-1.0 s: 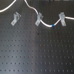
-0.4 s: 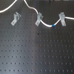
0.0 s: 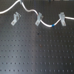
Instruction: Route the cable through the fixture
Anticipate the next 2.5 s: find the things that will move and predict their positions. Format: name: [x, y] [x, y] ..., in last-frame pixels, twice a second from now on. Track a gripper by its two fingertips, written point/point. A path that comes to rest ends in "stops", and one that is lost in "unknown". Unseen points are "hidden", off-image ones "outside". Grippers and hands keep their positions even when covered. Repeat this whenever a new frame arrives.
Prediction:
white cable: [37, 13] [36, 16] [36, 16] stops
robot gripper: [21, 4]/[22, 4] [17, 11]/[19, 10] [15, 11]/[16, 11] [15, 11]/[16, 11] [14, 11]/[16, 11] [14, 11]/[15, 10]

